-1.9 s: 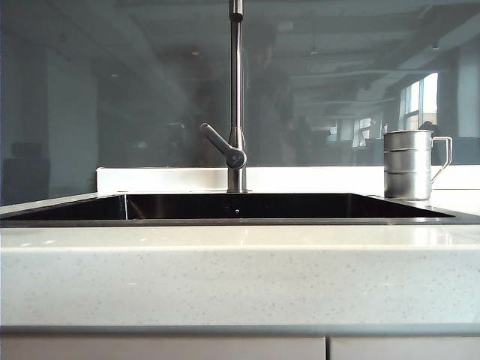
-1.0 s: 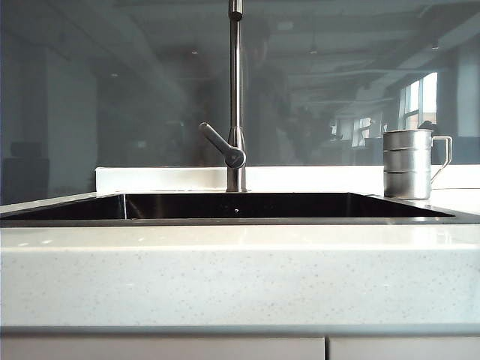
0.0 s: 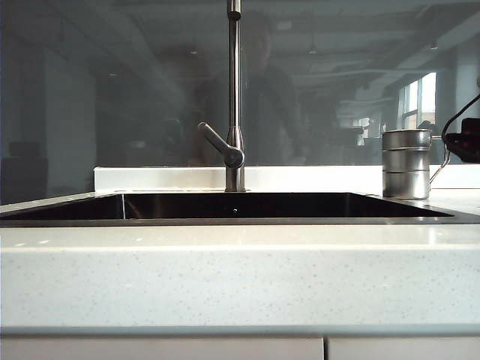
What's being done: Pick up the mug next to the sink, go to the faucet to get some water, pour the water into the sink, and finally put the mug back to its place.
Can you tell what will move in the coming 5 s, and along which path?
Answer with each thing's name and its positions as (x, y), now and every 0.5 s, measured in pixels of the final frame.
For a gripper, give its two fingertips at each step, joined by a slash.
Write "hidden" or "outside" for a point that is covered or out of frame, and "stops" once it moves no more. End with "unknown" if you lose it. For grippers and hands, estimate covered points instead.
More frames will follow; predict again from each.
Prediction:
stainless steel mug: (409, 164) (409, 164) (409, 164) (411, 164) (395, 130) (275, 73) (239, 53) (236, 47) (237, 44) (238, 40) (237, 40)
left gripper: outside outside outside outside outside (24, 72)/(17, 78) (98, 104)/(97, 103) (165, 129)/(168, 123) (187, 127)/(184, 123) (209, 124)/(199, 124) (218, 119)/(206, 122)
right gripper: (444, 139)/(459, 140) (430, 145)/(447, 145) (420, 149)/(438, 147) (424, 146)/(434, 145) (405, 106)/(413, 106) (283, 40)/(289, 43) (245, 19)/(252, 23) (240, 12)/(248, 17) (240, 8)/(248, 14) (241, 5)/(248, 10) (241, 4)/(248, 10)

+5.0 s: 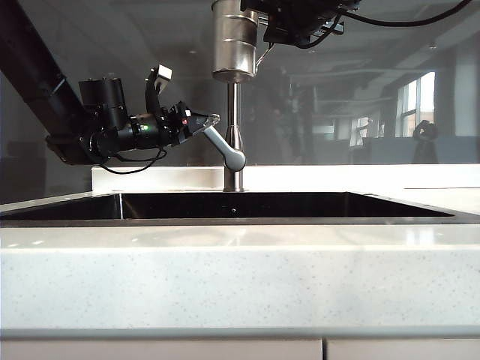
stainless steel mug: (237, 40) (238, 41) (238, 43) (238, 44) (239, 49) (269, 68) (320, 68) (339, 63) (339, 58) (332, 62) (326, 87)
left gripper: (218, 119)/(206, 121) (215, 128)/(208, 127) (215, 128)/(208, 127) (215, 128)/(208, 127) (213, 126)/(206, 126) (211, 124)/(204, 126) stops
right gripper: (241, 4)/(248, 10) (241, 5)/(248, 11) (241, 7)/(248, 12) (241, 8)/(248, 14) (241, 13)/(248, 18) (261, 38)/(267, 40) (312, 59)/(311, 55) (336, 63)/(330, 58) (340, 59)/(331, 54) (326, 59)/(322, 54) (314, 52)/(321, 54)

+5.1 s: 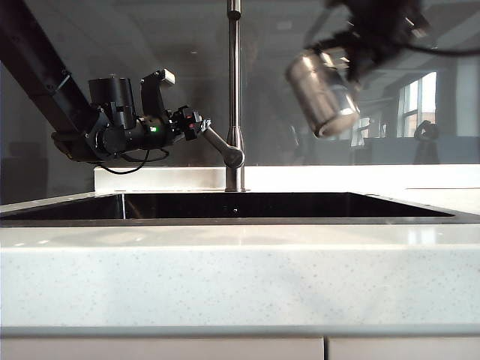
stainless steel mug: (325, 93) (410, 123) (441, 138) (442, 148) (437, 153) (434, 160) stops
left gripper: (210, 122)/(204, 125) (210, 122)/(204, 125) (210, 122)/(204, 125) (211, 125)/(205, 126) (211, 128)/(205, 126) (210, 129)/(205, 126) (210, 129)/(205, 126) (211, 121)/(202, 121) (196, 97)/(185, 102) outside outside
right gripper: (313, 49)/(323, 54) (410, 85)/(419, 86) (446, 102)/(455, 103) (451, 117)/(459, 117) (446, 124)/(455, 124) (444, 132)/(453, 132) (445, 136)/(453, 135) (459, 131)/(473, 132) (471, 119)/(478, 121) outside outside

